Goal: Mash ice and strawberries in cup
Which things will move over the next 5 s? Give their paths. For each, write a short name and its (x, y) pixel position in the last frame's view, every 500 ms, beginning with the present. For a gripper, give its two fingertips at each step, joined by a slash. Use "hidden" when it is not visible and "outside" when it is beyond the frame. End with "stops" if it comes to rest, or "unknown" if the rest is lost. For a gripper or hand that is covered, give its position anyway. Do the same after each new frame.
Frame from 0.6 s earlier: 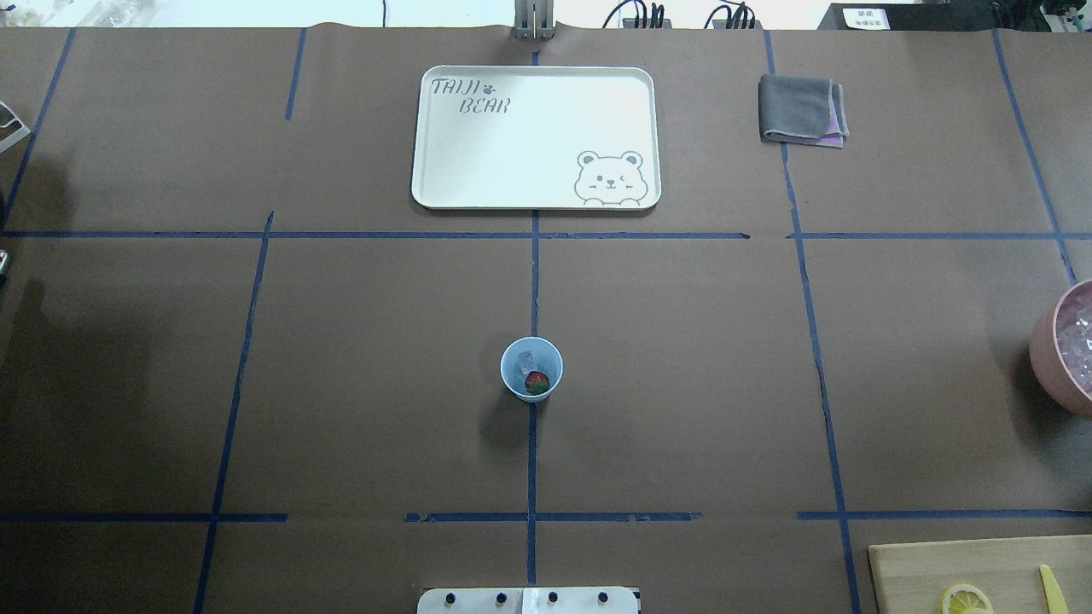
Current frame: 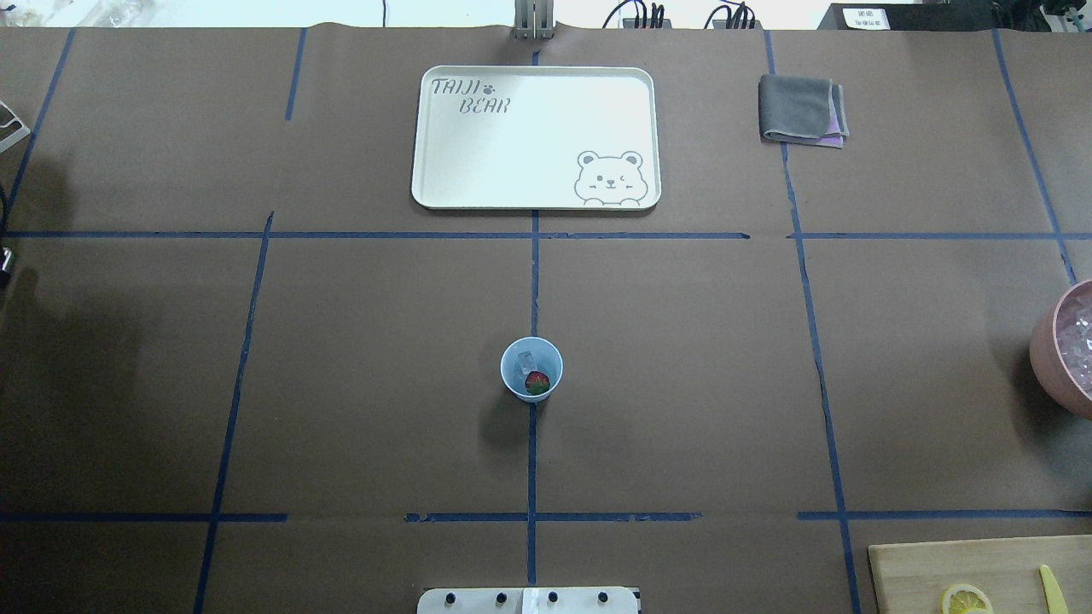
robot's left gripper: outside/(3, 282) outside/(13, 279) outside/(18, 262) outside outside outside stops

